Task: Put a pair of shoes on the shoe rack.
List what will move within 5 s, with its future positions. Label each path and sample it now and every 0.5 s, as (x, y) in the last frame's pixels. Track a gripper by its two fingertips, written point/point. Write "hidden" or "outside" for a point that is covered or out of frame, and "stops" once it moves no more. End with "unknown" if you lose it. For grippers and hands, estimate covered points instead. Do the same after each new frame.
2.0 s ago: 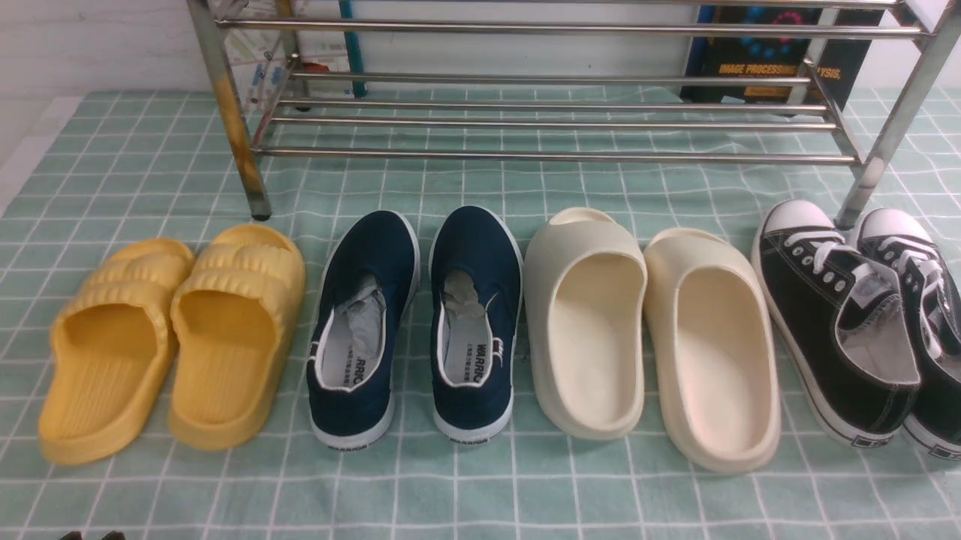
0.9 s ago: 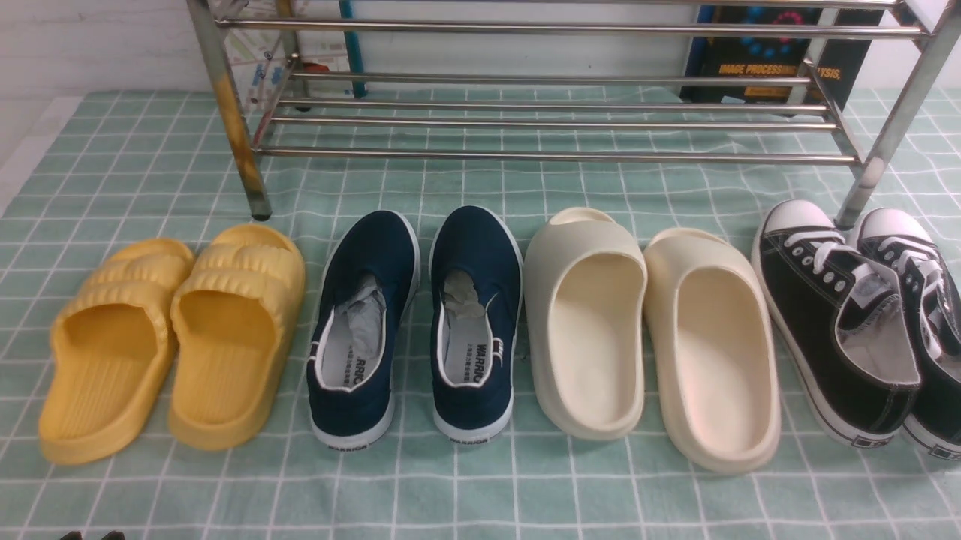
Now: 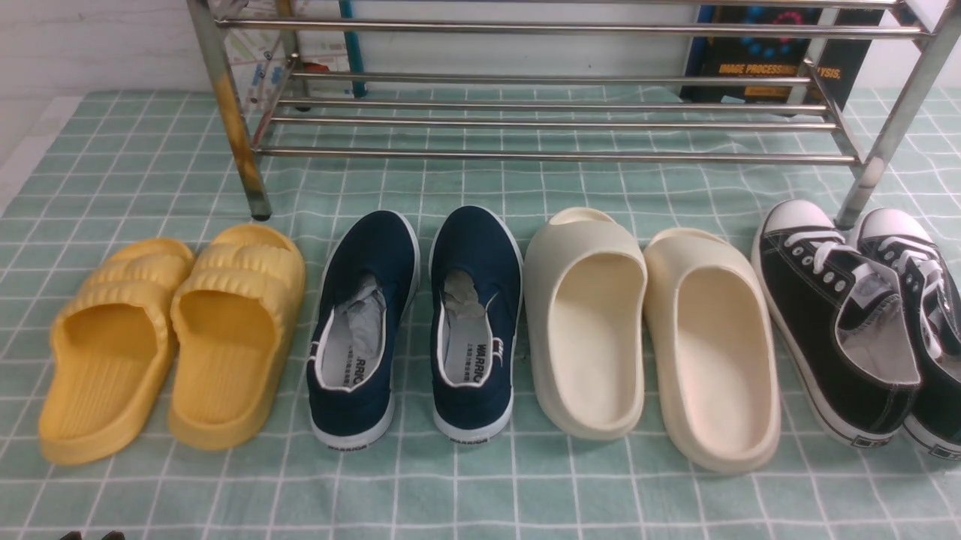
black lace-up sneaker: (835, 321) (835, 321) (835, 321) (835, 321) (836, 321) (835, 308) (820, 245) (745, 147) (731, 126) stops
robot's right gripper: outside outside (846, 293)/(856, 291) (782, 321)/(842, 303) (801, 348)/(843, 338) (825, 334)/(827, 334) (812, 266)/(814, 266) (739, 172)/(741, 171) (714, 142)/(716, 141) (704, 120)/(733, 111) (690, 87)/(736, 76)

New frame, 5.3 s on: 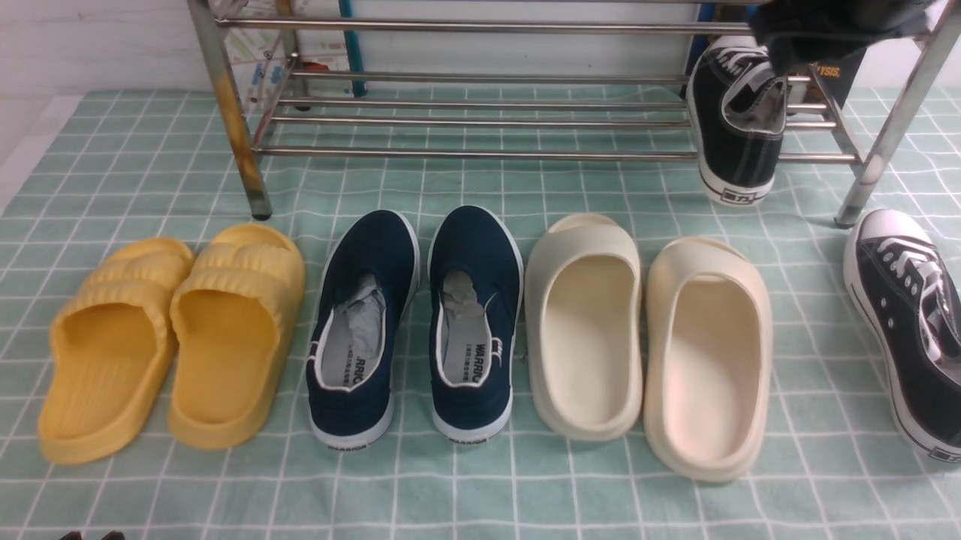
black lace-up sneaker: (737, 120) (737, 120) (737, 120) (731, 119) (727, 118) (727, 118) (727, 118) (727, 118) (720, 118) (707, 117) (700, 116)
black lace-up sneaker: (914, 332) (914, 332) (917, 327) (883, 250) (851, 189) (836, 169) (822, 149) (817, 138) (803, 128) (789, 119) (789, 114)
robot's right gripper: (776, 69)/(831, 53) (934, 311)/outside (900, 355)/(916, 356) (863, 259)/(866, 258) (821, 175)/(823, 175) (796, 142)/(799, 142) (787, 139)/(805, 136) (794, 132)/(823, 125) (771, 123)/(772, 123) (745, 120)/(746, 119) (738, 106)/(765, 94)

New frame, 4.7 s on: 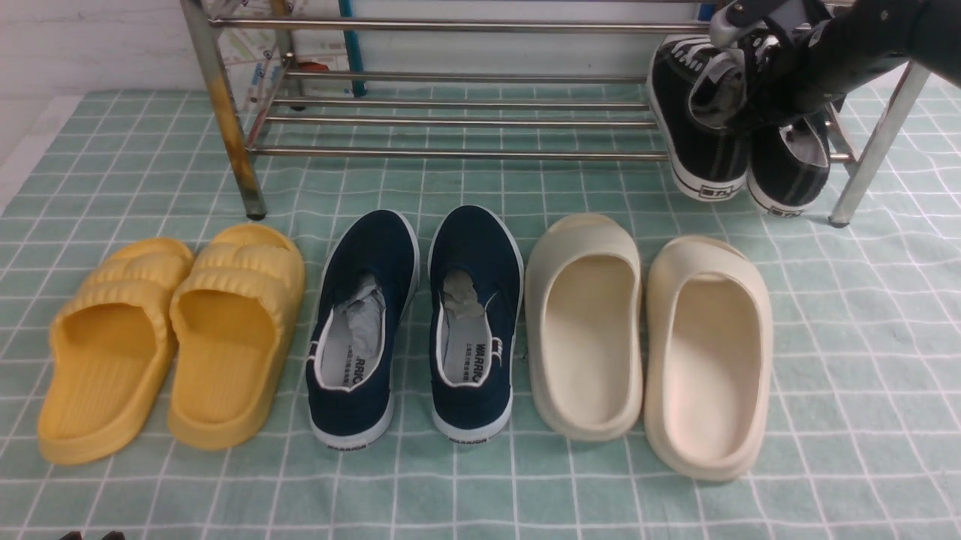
black lace-up sneaker: (785, 117) (791, 112) (791, 110) (782, 112) (783, 123) (795, 151) (800, 165) (800, 163) (798, 145) (796, 127) (796, 118)
robot's right gripper: (746, 113)/(749, 111) (742, 97)/(784, 85) (806, 76)/(856, 67) (809, 147)/(856, 145) (794, 136)/(814, 137) (830, 62)/(845, 60) (801, 117)/(816, 116) (822, 189)/(878, 187) (812, 224)/(825, 224) (832, 155)/(836, 155) (829, 137)/(833, 137)

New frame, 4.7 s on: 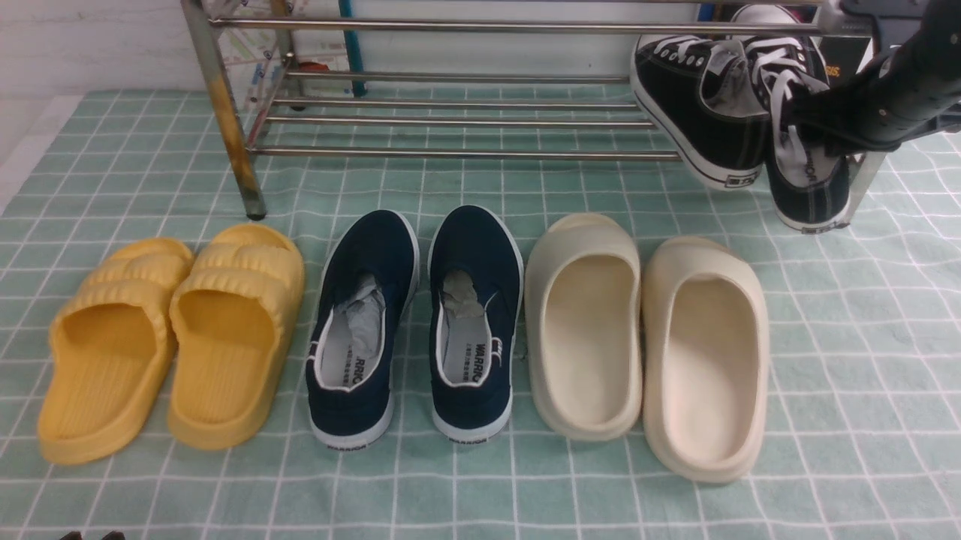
robot's right gripper: (825, 145)/(829, 145) (829, 137)/(833, 138) (814, 127)/(838, 131) (810, 137)/(861, 140) (810, 103)/(862, 104) (844, 91)/(846, 91) (846, 125)/(847, 125) (813, 193)/(814, 193) (823, 159)/(825, 159) outside outside

